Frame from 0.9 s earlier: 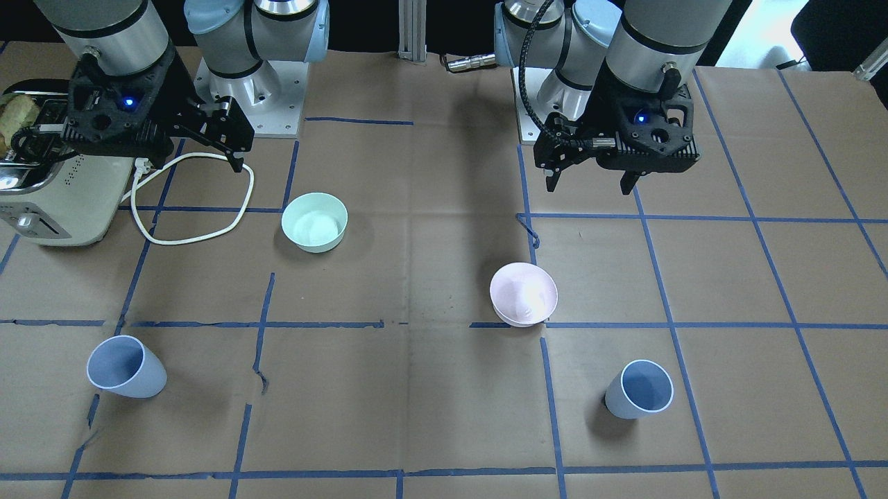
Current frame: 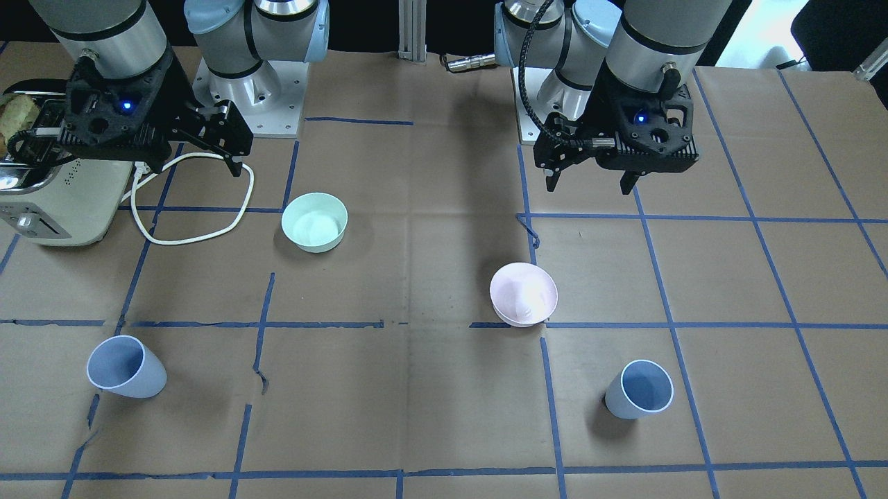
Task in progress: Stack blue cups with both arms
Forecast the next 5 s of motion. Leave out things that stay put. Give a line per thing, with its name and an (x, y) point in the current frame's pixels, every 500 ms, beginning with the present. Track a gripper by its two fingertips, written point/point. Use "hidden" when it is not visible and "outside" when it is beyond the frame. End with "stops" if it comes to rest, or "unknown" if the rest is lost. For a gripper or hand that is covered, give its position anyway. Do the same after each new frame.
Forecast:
blue cup: (126, 367) (126, 367) (126, 367) (126, 367) (126, 367) (126, 367) (126, 367) (116, 331) (105, 292) (95, 255) (103, 257)
blue cup: (640, 390) (640, 390) (640, 390) (640, 390) (640, 390) (640, 390) (640, 390) (578, 388) (512, 387) (449, 384) (421, 371)
robot's left gripper: (619, 191)/(551, 188) (625, 194)/(557, 192) (640, 218)/(573, 217) (659, 307)/(594, 303) (652, 372)/(591, 366) (635, 384)/(581, 379) (625, 390)/(585, 387) (609, 395)/(606, 395) (531, 405)/(528, 405) (425, 385)/(422, 385) (396, 368)/(391, 368)
robot's right gripper: (234, 174)/(162, 171) (192, 206)/(119, 200) (96, 275)/(18, 275) (40, 320)/outside (80, 360)/(13, 363) (118, 364)/(58, 366) (118, 368)/(86, 370) (93, 365)/(90, 366) (60, 292)/(56, 292) (61, 257)/(58, 258) (71, 259)/(68, 259)

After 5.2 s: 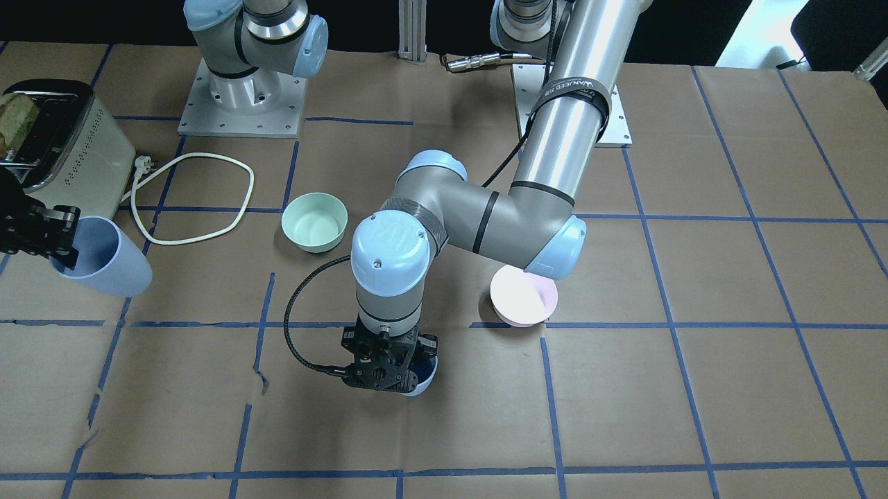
blue cup: (105, 258) (140, 267) (175, 275) (222, 288) (341, 327) (384, 345) (398, 356) (411, 366) (412, 362) stops
robot's left gripper: (395, 366)/(384, 365) (409, 352)/(365, 347) (460, 282)/(395, 277) (544, 220)/(476, 220) (603, 195)/(536, 191) (615, 176)/(547, 173) stops
robot's right gripper: (72, 259)/(68, 259) (70, 260)/(67, 260) (116, 267)/(112, 267) (194, 287)/(191, 287) (310, 323)/(307, 322) (378, 341)/(375, 340) (382, 345)/(379, 344) (388, 357)/(384, 356) (410, 362)/(366, 354) (339, 302)/(270, 290) (239, 218)/(169, 208)

